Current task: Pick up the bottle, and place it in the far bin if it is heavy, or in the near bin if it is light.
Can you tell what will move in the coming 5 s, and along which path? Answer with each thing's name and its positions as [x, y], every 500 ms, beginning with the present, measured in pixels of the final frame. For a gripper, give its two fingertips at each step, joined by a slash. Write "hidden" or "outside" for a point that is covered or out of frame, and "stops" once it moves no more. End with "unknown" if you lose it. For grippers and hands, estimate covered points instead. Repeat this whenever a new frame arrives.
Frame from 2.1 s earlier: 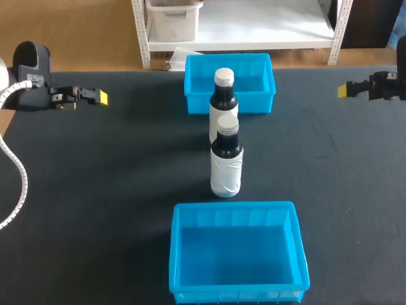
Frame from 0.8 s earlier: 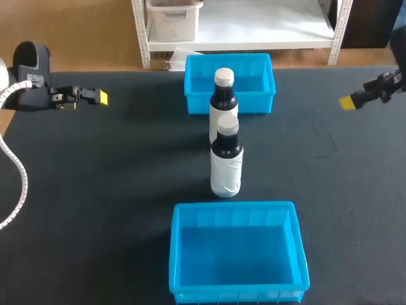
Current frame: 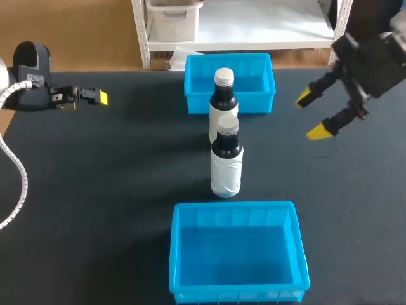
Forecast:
dark bottle with white label and cap: [226, 158] [226, 158] [226, 158] [227, 159] [227, 159] [228, 159] [228, 159] [227, 159] [227, 159] [227, 159] [233, 153]
robot's right gripper: [309, 135]/[300, 106] [276, 146]/[264, 117] [246, 153]/[240, 125] [228, 158]/[223, 130] [221, 160]/[217, 132] [221, 153]/[219, 135] [222, 158]/[219, 135] [223, 158]/[221, 130] [223, 151]/[222, 134] [222, 148]/[221, 134] [226, 140]/[225, 126]

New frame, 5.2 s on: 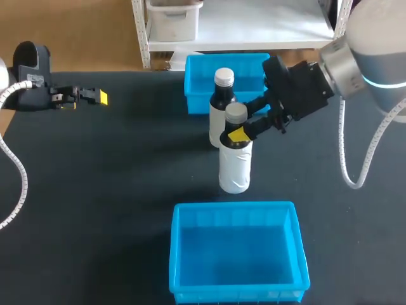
dark bottle with white label and cap: [235, 150] [256, 142] [293, 131] [321, 113] [332, 81] [308, 43] [263, 27] [228, 35] [216, 50] [207, 62] [207, 65]
robot's right gripper: [231, 137]/[229, 124] [252, 128]/[252, 115] [289, 117]/[290, 104] [319, 98]/[321, 85] [332, 69]/[335, 57] [304, 25]/[308, 13] [257, 10]/outside [222, 20]/[224, 10] [205, 35]/[207, 25] [201, 50]/[204, 40] [201, 54]/[205, 44]

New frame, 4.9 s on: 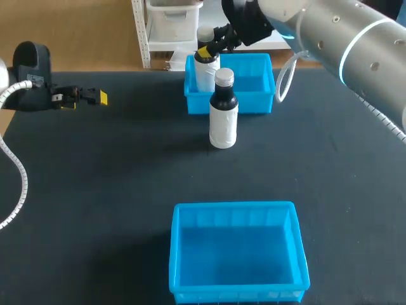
dark bottle with white label and cap: [223, 111] [223, 111] [223, 111] [223, 111] [223, 111] [223, 111] [223, 111] [224, 112] [230, 104] [262, 96] [289, 98]
robot's right gripper: [200, 53]/[204, 44] [213, 51]/[221, 32] [256, 59]/[256, 41] [245, 90]/[239, 73] [227, 103]/[223, 83] [218, 105]/[217, 84] [216, 104]/[217, 87] [216, 100]/[216, 89] [220, 91]/[221, 80] [254, 79]/[254, 70] [289, 81]/[288, 70]

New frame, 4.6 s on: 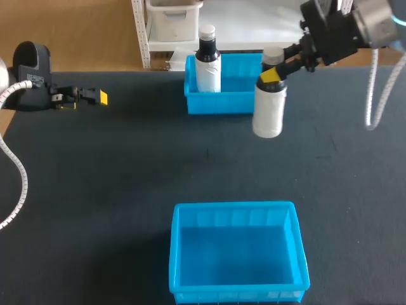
dark bottle with white label and cap: [270, 95] [294, 99] [291, 111] [261, 139] [235, 176] [218, 207] [208, 221] [209, 224] stops
robot's right gripper: [262, 78]/[263, 68] [293, 82]/[290, 70] [296, 92]/[287, 79] [259, 124]/[244, 110] [238, 166]/[218, 153] [217, 202]/[196, 191] [207, 217]/[188, 205] [211, 221]/[188, 207] [236, 210]/[202, 189] [267, 160]/[251, 139] [282, 142]/[282, 125]

